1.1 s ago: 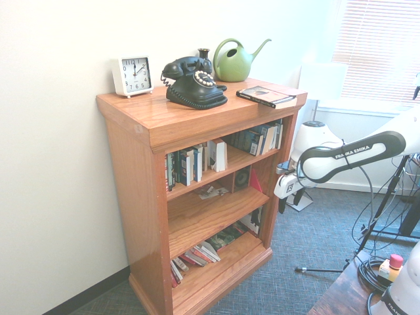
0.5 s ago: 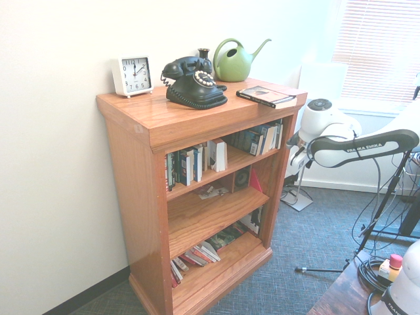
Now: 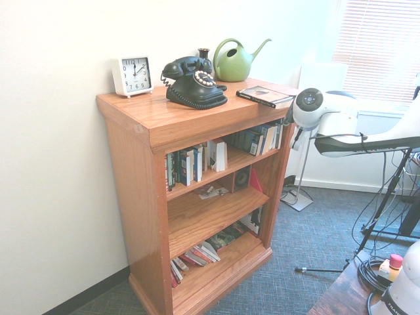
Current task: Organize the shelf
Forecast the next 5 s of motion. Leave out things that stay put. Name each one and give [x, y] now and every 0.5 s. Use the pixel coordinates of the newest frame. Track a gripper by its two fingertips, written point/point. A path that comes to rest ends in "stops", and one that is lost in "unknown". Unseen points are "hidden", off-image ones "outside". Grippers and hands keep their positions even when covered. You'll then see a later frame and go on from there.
dark paperback book: [266, 97] [266, 97] [266, 97] [266, 97] [266, 97] [266, 97] [268, 95] [284, 95] [301, 109] [297, 138] [280, 155]
robot gripper: [287, 137]/[295, 118] [281, 118]/[287, 94] [274, 115]/[280, 91] [271, 113]/[277, 90] [270, 111]/[276, 89] [272, 105]/[275, 96] [274, 101]/[275, 96] [291, 101]/[293, 96] [308, 114]/[312, 109] [304, 141]/[308, 138] [285, 158]/[289, 154]

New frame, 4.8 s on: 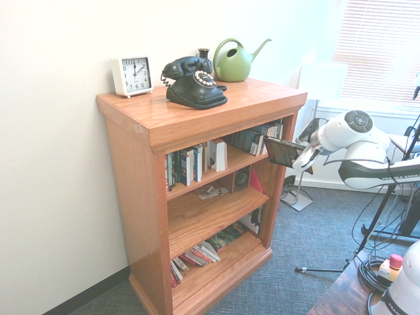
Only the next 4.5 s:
dark paperback book: [287, 154] [268, 156] [249, 159] [241, 156] [239, 154] [237, 153] stops
robot gripper: [293, 157]/[297, 154] [274, 159]/[278, 156] [253, 160]/[257, 157] [242, 157]/[246, 155] [240, 155]/[244, 152] [239, 153]/[243, 150] [237, 153]/[241, 150] [235, 154]/[242, 149] [230, 156]/[247, 146] [229, 157]/[248, 146]

